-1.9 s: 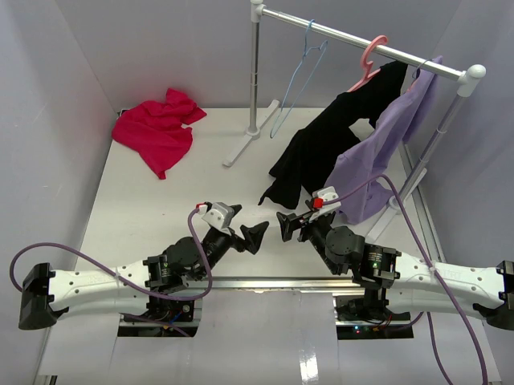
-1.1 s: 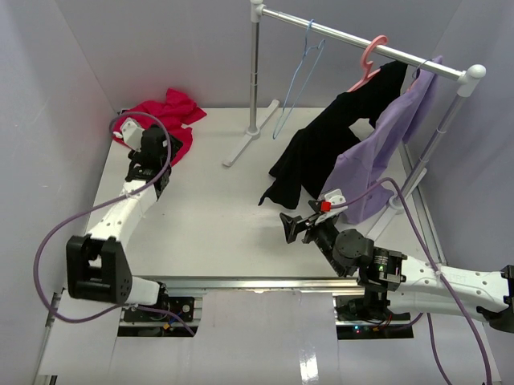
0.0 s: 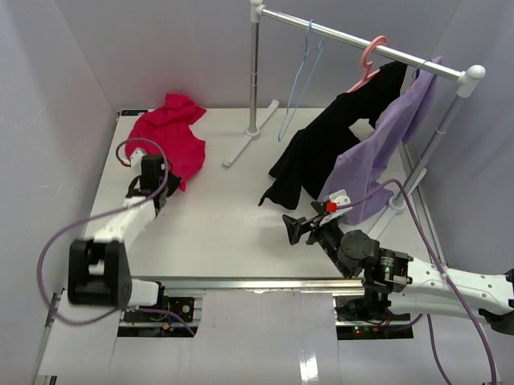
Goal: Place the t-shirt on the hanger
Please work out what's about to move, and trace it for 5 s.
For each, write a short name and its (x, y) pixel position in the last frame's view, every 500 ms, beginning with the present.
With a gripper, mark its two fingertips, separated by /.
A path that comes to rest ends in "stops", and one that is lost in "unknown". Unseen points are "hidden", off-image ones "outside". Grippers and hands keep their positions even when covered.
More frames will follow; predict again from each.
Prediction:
red t-shirt: (168, 140) (169, 141) (170, 142) (171, 143) (171, 145) (172, 146) (173, 147) (174, 148) (175, 150) stops
robot's left gripper: (176, 179)/(176, 179) (213, 197)/(213, 197) (236, 194)/(255, 190) (187, 162)/(202, 154) (189, 154)/(189, 154) (193, 129)/(193, 129) (199, 161)/(199, 161) (202, 171)/(202, 171) (209, 166)/(209, 166) (199, 161)/(216, 163) (208, 212)/(222, 206)
robot's right gripper: (283, 215)/(310, 202) (285, 214)/(312, 202) (285, 214)/(312, 202) (283, 215)/(310, 203) (282, 215)/(309, 203) (270, 223)/(295, 204) (234, 221)/(250, 201) (222, 206)/(239, 183) (214, 181)/(214, 180) (252, 147)/(253, 147) (258, 151)/(258, 150)

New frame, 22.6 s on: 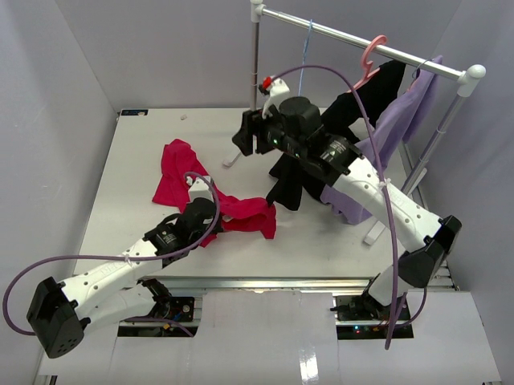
red t-shirt: (208, 197) (208, 197) (208, 197) (208, 197) (208, 197) (208, 197) (208, 196) (210, 196) (218, 199) stops
blue wire hanger: (303, 82) (303, 82) (303, 82) (302, 82) (292, 83) (297, 79) (299, 80) (300, 114) (304, 161) (278, 206) (275, 200)
robot's left gripper: (219, 215)/(219, 215) (227, 221)/(228, 221) (231, 221)/(231, 221) (231, 222)/(232, 222) (228, 219)/(229, 220) (225, 220)/(225, 220) (224, 219)/(224, 219) (226, 197)/(227, 197) (212, 180)/(213, 180) (210, 178)/(211, 177) (207, 173)/(207, 173)
robot's right gripper: (233, 140)/(251, 132) (255, 93)/(279, 88) (293, 93)/(313, 90) (296, 93)/(309, 92) (298, 98)/(298, 98) (304, 87)/(304, 87) (307, 87)/(308, 87) (315, 129)/(316, 128) (313, 189)/(313, 189) (298, 216)/(299, 216) (294, 210)/(294, 210)

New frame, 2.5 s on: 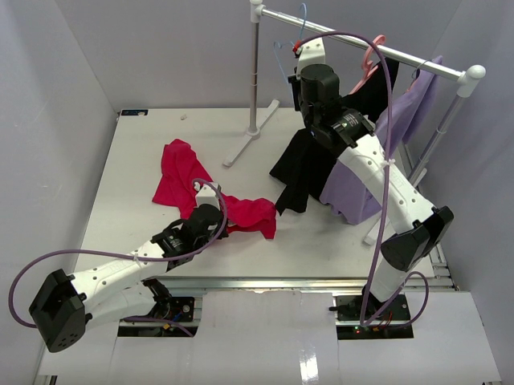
red t-shirt: (208, 197) (208, 196) (211, 196) (218, 199) (218, 202) (218, 201) (218, 201) (218, 202) (218, 200) (218, 193) (224, 200)
blue wire hanger: (297, 79) (299, 82) (301, 117) (302, 165) (278, 205) (275, 200) (277, 199) (272, 202) (264, 200) (253, 190) (253, 188)
robot's left gripper: (225, 220)/(225, 220) (224, 219)/(224, 219) (226, 197)/(227, 197) (212, 180)/(213, 180) (210, 178)/(211, 177) (207, 173)/(207, 173) (205, 182)/(206, 181) (208, 181)/(209, 181) (219, 176)/(219, 176) (239, 173)/(239, 173) (242, 181)/(251, 188)
robot's right gripper: (304, 87)/(304, 87) (307, 87)/(308, 87) (315, 129)/(316, 129) (313, 189)/(313, 189) (298, 216)/(299, 216) (294, 210)/(294, 210) (297, 207)/(297, 207) (292, 210)/(292, 210) (282, 212)/(282, 212) (266, 199)/(266, 199) (260, 192)/(260, 192)

